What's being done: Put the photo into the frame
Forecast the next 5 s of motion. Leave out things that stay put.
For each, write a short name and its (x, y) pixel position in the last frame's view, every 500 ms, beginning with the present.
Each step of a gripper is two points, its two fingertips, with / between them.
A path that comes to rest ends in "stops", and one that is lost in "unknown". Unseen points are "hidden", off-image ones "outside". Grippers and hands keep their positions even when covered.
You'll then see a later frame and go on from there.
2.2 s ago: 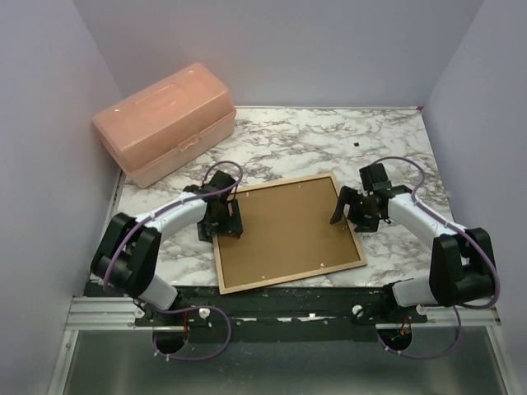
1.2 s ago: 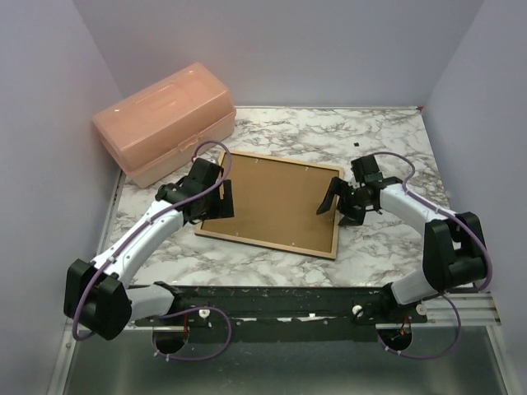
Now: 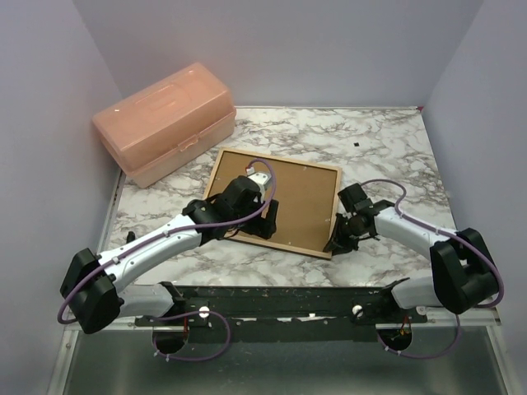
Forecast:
picture frame with sunset photo: (272, 200) (274, 193) (262, 194) (251, 196) (245, 196) (238, 196) (237, 200) (237, 202) (237, 207) (232, 206) (233, 204)
robot's left gripper: (252, 220)/(275, 229) (262, 222)/(282, 239) (265, 217)/(281, 240) (263, 211)/(271, 225) (261, 212)/(266, 222) (250, 208)/(256, 217) (248, 215)/(253, 226) (247, 217)/(252, 228) (248, 215)/(253, 226) (254, 196)/(277, 230) (245, 182)/(272, 214)
robot's right gripper: (328, 251)/(330, 252) (330, 241)/(332, 242) (328, 226)/(330, 227) (326, 220)/(328, 221) (318, 200)/(339, 207) (334, 175)/(356, 168) (321, 225)/(328, 185) (306, 231)/(304, 201) (295, 220)/(294, 214) (296, 218)/(295, 208) (298, 187)/(300, 181)

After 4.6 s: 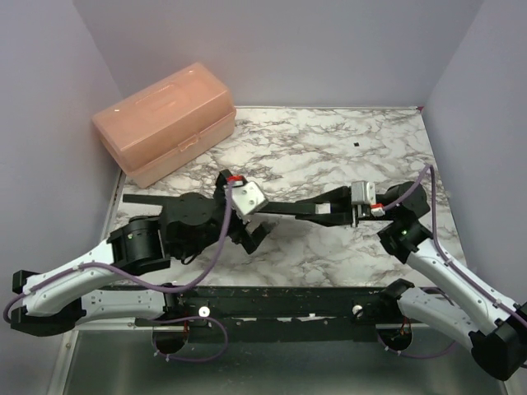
picture frame with sunset photo: (231, 206) (233, 203) (250, 200) (264, 199) (272, 205) (274, 208) (283, 204) (298, 198) (318, 203) (316, 199) (316, 199)
robot's left gripper: (250, 190)/(275, 224) (249, 185)/(277, 216) (274, 206)/(300, 226) (270, 223)/(295, 227) (234, 235)/(258, 227) (215, 241)/(238, 228) (232, 221)/(253, 209) (252, 179)/(276, 174) (273, 180)/(299, 180) (238, 216)/(264, 208) (248, 228)/(268, 220)
robot's right gripper: (297, 216)/(296, 206) (299, 186)/(303, 182) (321, 193)/(325, 193) (339, 205)/(344, 210) (341, 213)/(355, 227) (344, 202)/(362, 216) (330, 199)/(348, 210) (326, 233)/(342, 246) (311, 250)/(325, 265) (306, 235)/(321, 248) (305, 225)/(320, 237)

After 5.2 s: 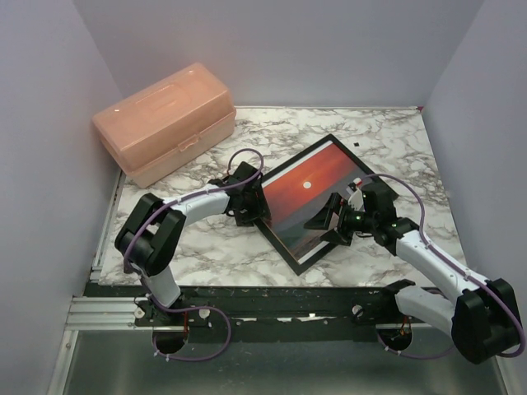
picture frame with sunset photo: (316, 199) (306, 202) (301, 204) stops
robot's left gripper: (254, 223)/(269, 218) (247, 216)/(255, 214) (233, 204)/(239, 204) (235, 190)/(240, 191) (224, 186)/(248, 190) (223, 161)/(250, 163) (201, 189)/(228, 194) (176, 200)/(206, 201) (171, 197)/(201, 196) (165, 179)/(195, 179) (159, 177)/(190, 175)
robot's right gripper: (306, 225)/(321, 237) (307, 227)/(324, 238) (326, 205)/(345, 218) (347, 199)/(365, 215) (346, 199)/(364, 214) (348, 191)/(366, 206) (352, 193)/(370, 205) (374, 187)/(397, 199) (377, 198)/(402, 207) (373, 194)/(397, 202) (362, 182)/(386, 185)

